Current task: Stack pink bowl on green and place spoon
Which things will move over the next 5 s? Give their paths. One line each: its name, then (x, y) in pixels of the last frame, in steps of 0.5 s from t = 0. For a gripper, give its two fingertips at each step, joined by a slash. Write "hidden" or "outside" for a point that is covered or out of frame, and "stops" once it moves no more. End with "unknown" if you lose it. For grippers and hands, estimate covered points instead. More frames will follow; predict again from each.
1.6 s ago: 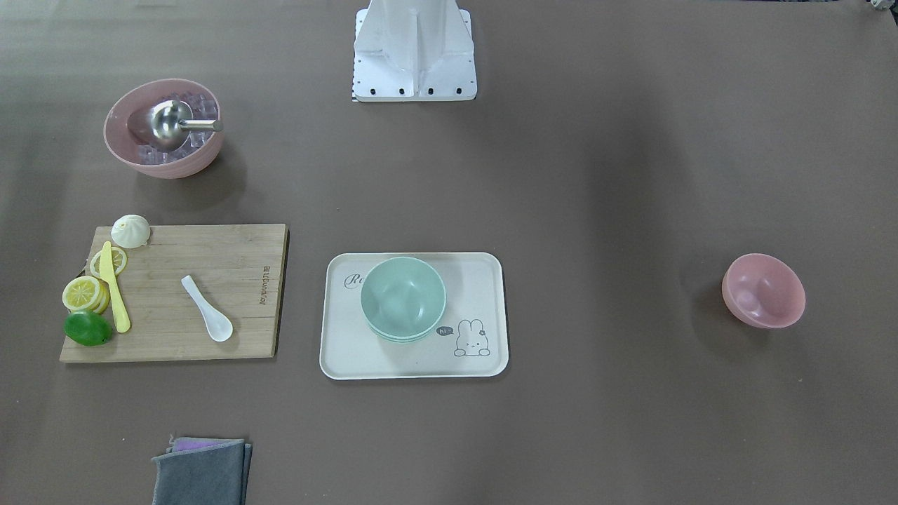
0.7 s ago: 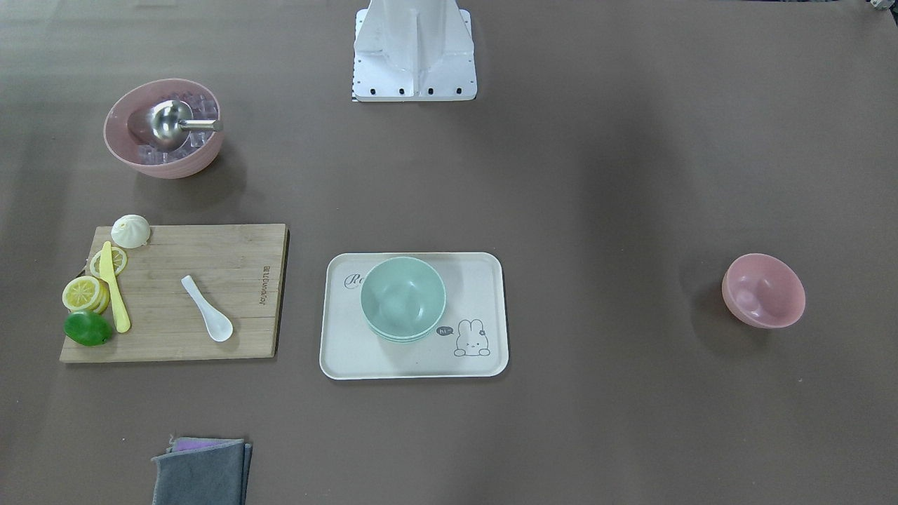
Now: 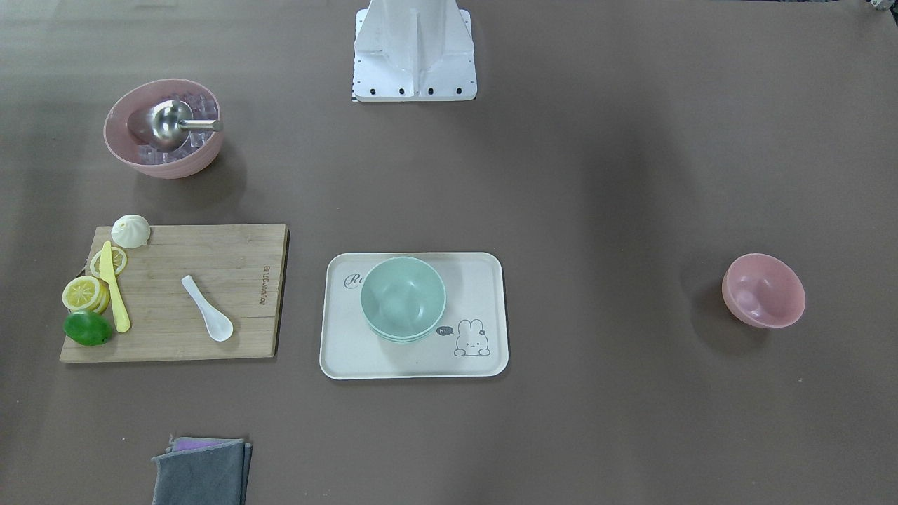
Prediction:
small pink bowl: (763, 290) (763, 290) (763, 290) (763, 290) (763, 290) (763, 290) (763, 290) (763, 290) (761, 290) (759, 289) (744, 290)
robot's left gripper: outside outside outside/(887, 217) outside/(851, 247) (856, 283)/(806, 268) (826, 291)/(792, 280) (813, 290)/(799, 286) (810, 297)/(794, 292) (806, 300)/(791, 296) (800, 300)/(788, 297) (784, 299)/(782, 298)
robot's right gripper: outside outside outside (34, 199)/outside (59, 208)/(0, 225) stops

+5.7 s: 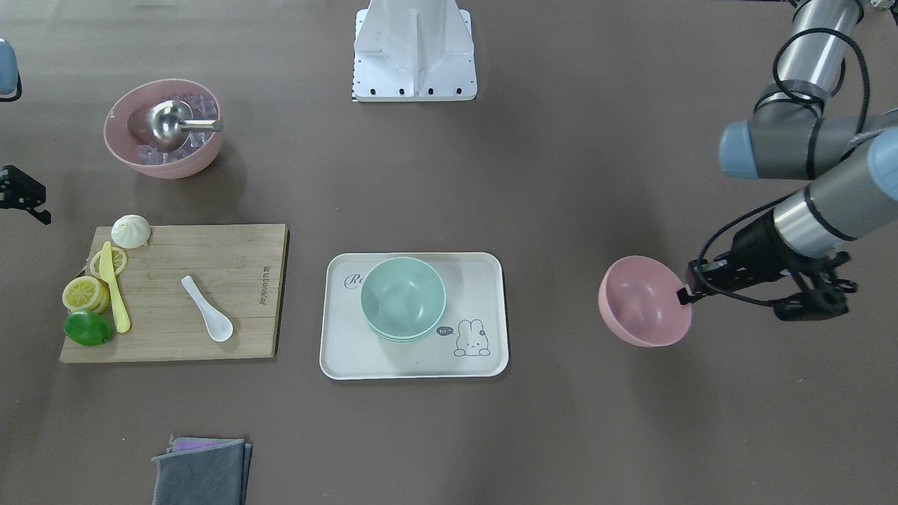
small pink bowl: (644, 300) (552, 293) (459, 287) (394, 283) (397, 286) (399, 288) stops
robot's left gripper: (681, 298)/(680, 298) (532, 276)/(530, 276) (451, 271)/(449, 271) (436, 266)/(434, 266) (439, 268)/(437, 268) (442, 272)/(441, 272) (444, 275)/(443, 276) (448, 279)/(444, 280) (487, 270)/(443, 275) (658, 264)/(606, 257) (879, 252)/(824, 234)
robot's right gripper: (61, 209)/(3, 226) (61, 209)/(3, 226) (60, 209)/(3, 226) (60, 210)/(2, 226) (60, 210)/(2, 226) (60, 210)/(2, 226) (60, 210)/(2, 226) (60, 210)/(2, 226) (62, 212)/(4, 229) (90, 229)/(32, 250) (173, 251)/(118, 276)

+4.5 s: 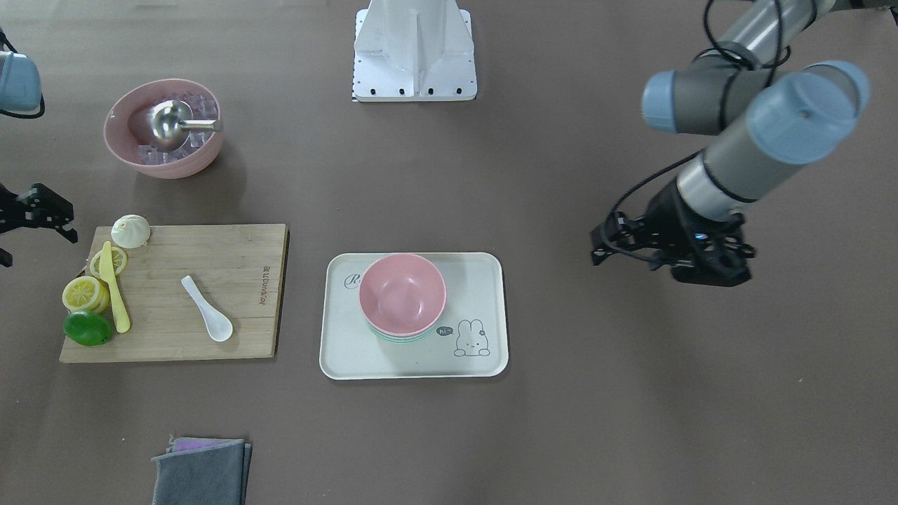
white ceramic spoon: (209, 311) (209, 311) (209, 311) (209, 311) (209, 311) (213, 313) (224, 318) (259, 314) (319, 301) (379, 288) (408, 282)
robot's left gripper: (649, 264)/(597, 257) (872, 253)/(817, 235) outside outside outside outside outside outside outside stops
robot's right gripper: (88, 228)/(30, 248) (170, 250)/(114, 275) (227, 265)/(180, 291) (222, 272)/(192, 289) (215, 276)/(195, 287) (208, 280)/(196, 286) (213, 286)/(204, 291) (250, 275)/(239, 280) (340, 244)/(330, 247) (407, 242)/(397, 243) (407, 250)/(397, 251)

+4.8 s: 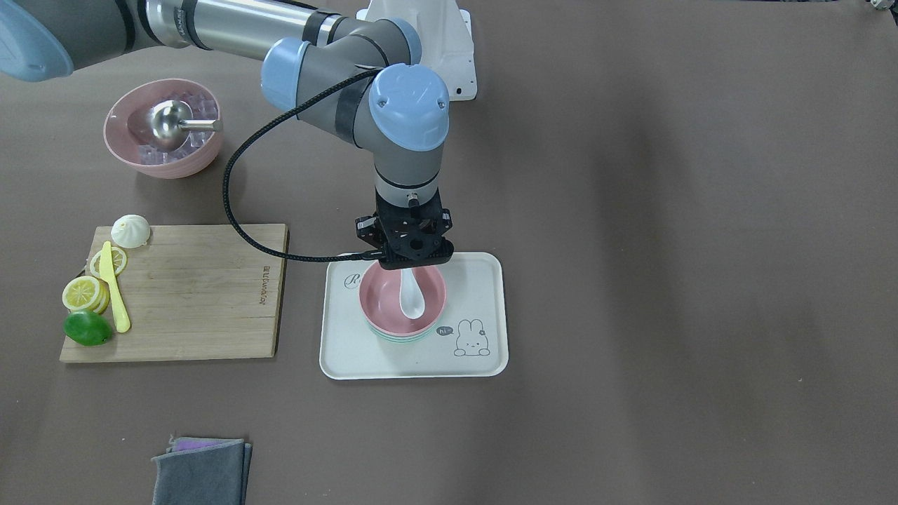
robot's right gripper: (409, 247)/(399, 248) (405, 253)/(394, 254) (417, 256)/(373, 261) (379, 284)/(317, 289) (206, 331)/(134, 334) outside outside outside outside stops

